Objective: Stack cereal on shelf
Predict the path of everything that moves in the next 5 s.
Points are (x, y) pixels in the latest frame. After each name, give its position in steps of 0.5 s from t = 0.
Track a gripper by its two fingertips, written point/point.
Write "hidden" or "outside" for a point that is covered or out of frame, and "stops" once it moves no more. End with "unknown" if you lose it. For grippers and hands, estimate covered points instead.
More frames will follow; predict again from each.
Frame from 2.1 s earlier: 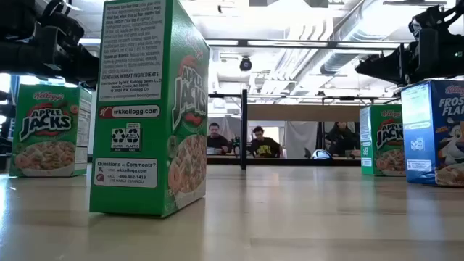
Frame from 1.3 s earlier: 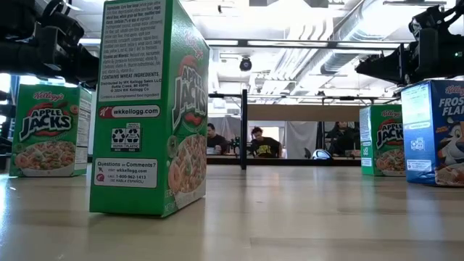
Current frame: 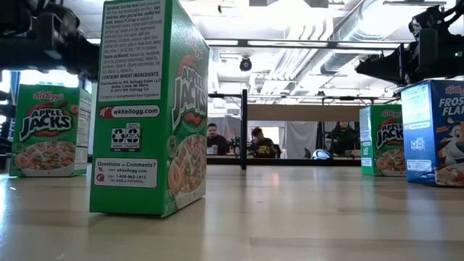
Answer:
red Froot Loops cereal box: hidden hidden hidden hidden hidden hidden hidden hidden hidden (196, 125) (214, 85)
robot's left gripper: (125, 43)/(125, 43) outside (180, 17)/(179, 14) (189, 69)/(184, 57) (183, 92)/(177, 82) (178, 93)/(171, 81) (180, 91)/(171, 80) (182, 88)/(175, 77) (177, 97)/(170, 87) (174, 103)/(168, 99) (201, 58)/(199, 51)

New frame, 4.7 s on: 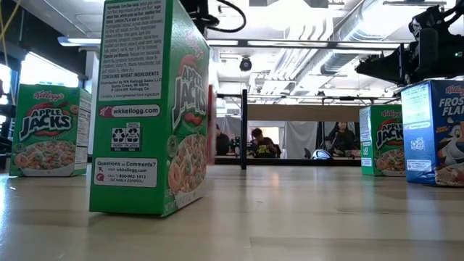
red Froot Loops cereal box: (196, 125) (227, 59) (241, 56) (251, 68) (261, 80) (262, 84) stops
robot's left gripper: (184, 95)/(179, 90) (212, 36)/(211, 28) (252, 21)/(253, 15) (250, 63)/(252, 60) (251, 63)/(254, 61) (250, 59)/(254, 58) (251, 41)/(254, 40) (270, 48)/(271, 47) (263, 81)/(263, 81) (257, 86)/(257, 86) (259, 95)/(259, 95)

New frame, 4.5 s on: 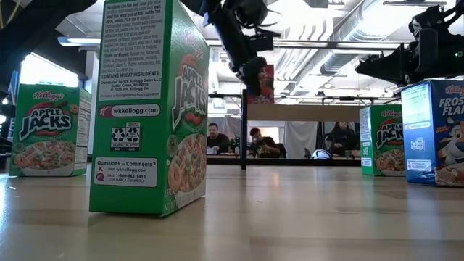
robot's left gripper: (257, 86)/(257, 86) (259, 95)/(259, 95) (259, 95)/(259, 95) (262, 95)/(262, 95) (267, 90)/(267, 90) (265, 91)/(265, 91) (272, 81)/(272, 81) (266, 48)/(266, 48) (231, 27)/(231, 27) (206, 36)/(206, 36) (190, 53)/(190, 53)
robot's right gripper: (357, 69)/(357, 69) (357, 69)/(357, 69) (357, 69)/(357, 69) (357, 69)/(357, 69) (357, 69)/(357, 69) (357, 69)/(357, 69) (357, 69)/(357, 69) (357, 69)/(357, 69) (357, 69)/(357, 69) (360, 45)/(360, 45) outside

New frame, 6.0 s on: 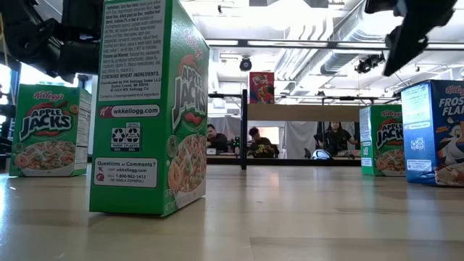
blue Frosted Flakes cereal box: (445, 133) (445, 134) (443, 133) (443, 133) (443, 134) (426, 122) (361, 74) (312, 72) (300, 79) (302, 83) (310, 83)
robot's right gripper: (396, 56)/(388, 74) (451, 85)/(425, 93) (448, 68)/(423, 82) (455, 76)/(426, 87) outside/(437, 106) (459, 100)/(437, 104) (357, 45)/(351, 53) (319, 55)/(317, 55) (305, 74)/(303, 73) (305, 73)/(304, 71) (319, 74)/(317, 73)

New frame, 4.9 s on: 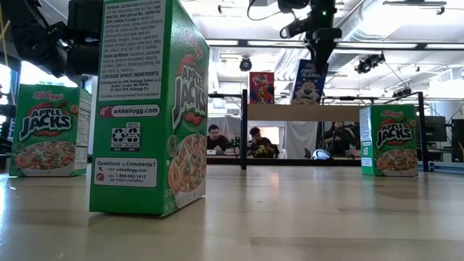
blue Frosted Flakes cereal box: (310, 83) (310, 86) (312, 86) (312, 86) (312, 86) (309, 87) (302, 88) (300, 88) stops
robot's right gripper: (318, 74)/(316, 73) (311, 74)/(310, 72) (316, 59)/(314, 56) (349, 57)/(349, 57) (335, 101)/(335, 101) (321, 109)/(321, 109) (320, 107)/(320, 107) (313, 99)/(313, 99) (320, 84)/(320, 84) (309, 97)/(309, 97) (302, 107)/(302, 107)

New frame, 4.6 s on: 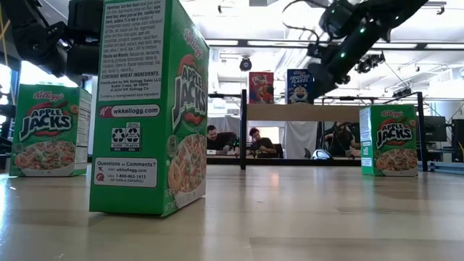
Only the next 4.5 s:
green Apple Jacks cereal box: (389, 140) (389, 140) (389, 140) (389, 140) (389, 140) (389, 140) (386, 139) (357, 92) (340, 66) (339, 78)
robot's right gripper: (308, 100)/(308, 100) (300, 108)/(300, 108) (300, 110)/(300, 110) (310, 78)/(310, 78) (381, 87)/(377, 92) (385, 111)/(375, 112) (390, 120)/(384, 121) (364, 73)/(359, 77) (351, 45)/(347, 46) (346, 71)/(341, 71)

